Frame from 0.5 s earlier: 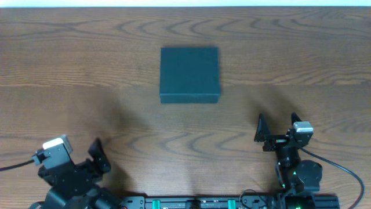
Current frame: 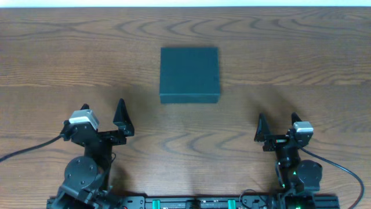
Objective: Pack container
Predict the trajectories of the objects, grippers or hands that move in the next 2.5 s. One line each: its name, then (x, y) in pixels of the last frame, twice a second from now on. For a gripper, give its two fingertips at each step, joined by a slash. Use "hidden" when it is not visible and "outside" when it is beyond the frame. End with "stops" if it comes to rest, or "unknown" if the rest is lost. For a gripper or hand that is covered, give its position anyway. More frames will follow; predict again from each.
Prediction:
robot's left gripper: (88, 104)/(121, 100) (86, 107)/(118, 105) (89, 111)/(119, 109) (91, 118)/(120, 114) stops

